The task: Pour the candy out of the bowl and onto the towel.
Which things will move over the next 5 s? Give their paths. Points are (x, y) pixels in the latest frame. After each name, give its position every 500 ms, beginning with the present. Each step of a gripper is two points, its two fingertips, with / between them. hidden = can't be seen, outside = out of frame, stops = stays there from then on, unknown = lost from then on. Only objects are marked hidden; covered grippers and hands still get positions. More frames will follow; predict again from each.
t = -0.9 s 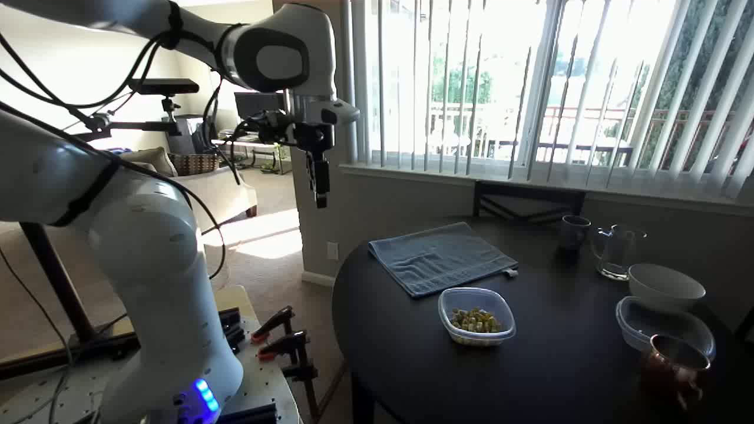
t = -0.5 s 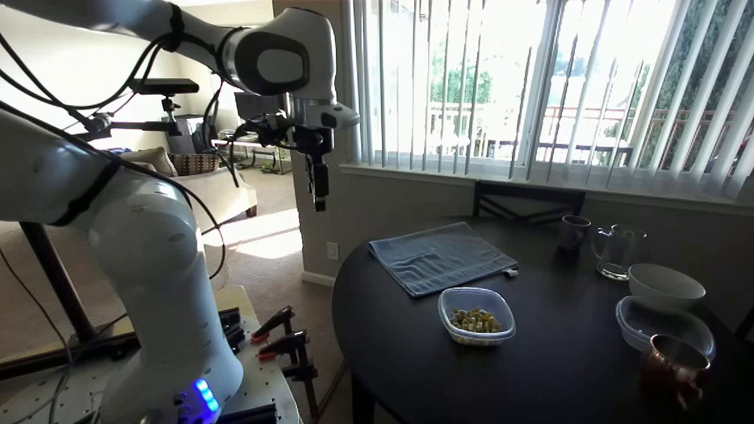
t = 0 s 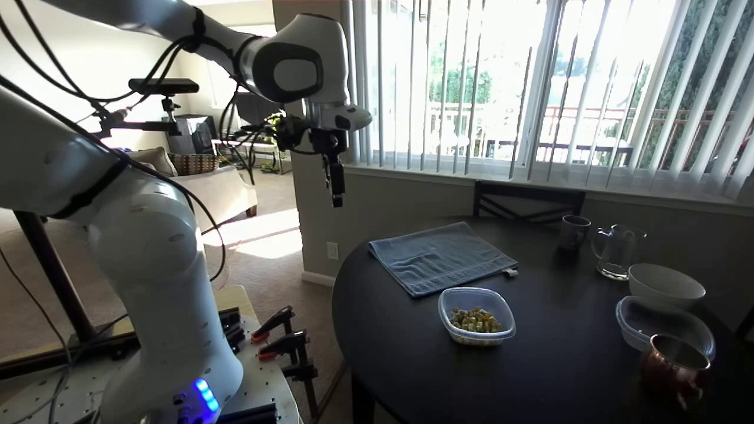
clear plastic bowl: (476, 317) (476, 317) (476, 317) (476, 317) (476, 317) (476, 317) (476, 317) (477, 321) (476, 327) (462, 307) (445, 271)
gold-wrapped candy: (475, 323) (475, 323) (475, 323) (475, 323) (475, 323) (475, 323) (475, 323) (476, 328) (475, 334) (461, 314) (444, 280)
gripper: (336, 207)/(331, 190) (396, 212)/(396, 192) (432, 255)/(440, 236) (465, 260)/(467, 245) (453, 285)/(454, 273) (454, 301)/(456, 288) (462, 291)/(464, 278) (470, 307)/(472, 295) (468, 310)/(469, 305) (466, 290)/(467, 288) (451, 252)/(451, 250)

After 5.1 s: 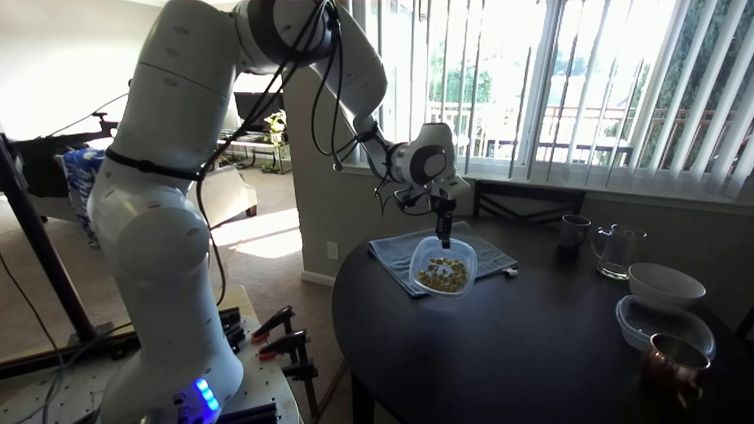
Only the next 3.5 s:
clear plastic bowl: (443, 266) (417, 239) (407, 217) (422, 210) (437, 214) (458, 185) (471, 178) (471, 191)
gold-wrapped candy: (442, 276) (417, 248) (406, 225) (422, 218) (437, 221) (457, 203) (458, 240) (454, 249)
gripper: (447, 249)/(447, 248) (420, 223)/(421, 222) (411, 197)/(412, 196) (427, 193)/(428, 192) (439, 196)/(439, 194) (457, 164)/(458, 162) (468, 159)/(468, 158) (469, 171)/(470, 169)

